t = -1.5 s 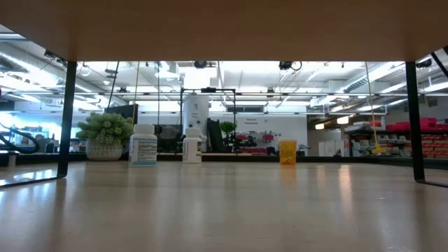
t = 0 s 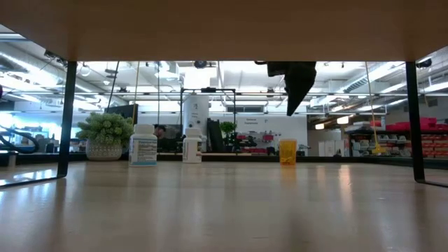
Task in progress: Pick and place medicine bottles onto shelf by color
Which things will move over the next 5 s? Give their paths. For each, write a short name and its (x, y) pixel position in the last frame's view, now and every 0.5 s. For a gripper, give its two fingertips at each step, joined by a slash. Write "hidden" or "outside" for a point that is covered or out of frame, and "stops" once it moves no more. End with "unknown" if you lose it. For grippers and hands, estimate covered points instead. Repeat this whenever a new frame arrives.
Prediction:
right gripper: (288, 115)/(290, 116) (283, 117)/(287, 118) (278, 118)/(284, 120) (280, 120)/(293, 122) (286, 134)/(308, 136) (277, 131)/(300, 135) (275, 141)/(299, 146) (273, 149)/(297, 153) (272, 145)/(293, 149) (275, 146)/(291, 148) (272, 143)/(288, 148)

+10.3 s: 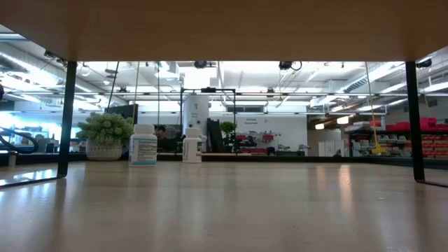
left gripper: outside outside (141, 99)/(149, 93) (137, 119)/(146, 116) (136, 130)/(145, 129) (136, 135)/(145, 135) (137, 136)/(145, 137) (137, 136)/(144, 137) (138, 136)/(147, 136) (141, 136)/(153, 136) (142, 136)/(152, 136)

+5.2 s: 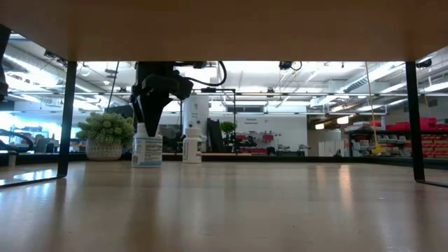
white bottle with blue label: (147, 146) (171, 113) hidden hidden hidden hidden hidden hidden hidden hidden hidden
left gripper: (143, 137)/(152, 137) (163, 102)/(173, 102) outside outside outside outside outside outside outside outside outside

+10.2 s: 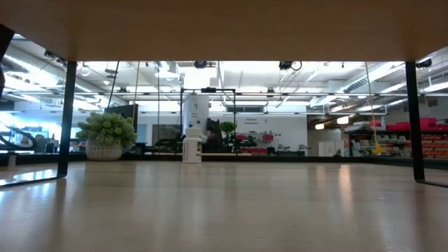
right gripper: outside outside (224, 74)/(226, 76) (200, 78)/(211, 84) (187, 98)/(205, 105) (184, 114)/(202, 119) (182, 120)/(202, 125) (183, 124)/(204, 128) (185, 124)/(204, 129) (184, 127)/(201, 130) (183, 132)/(197, 135)

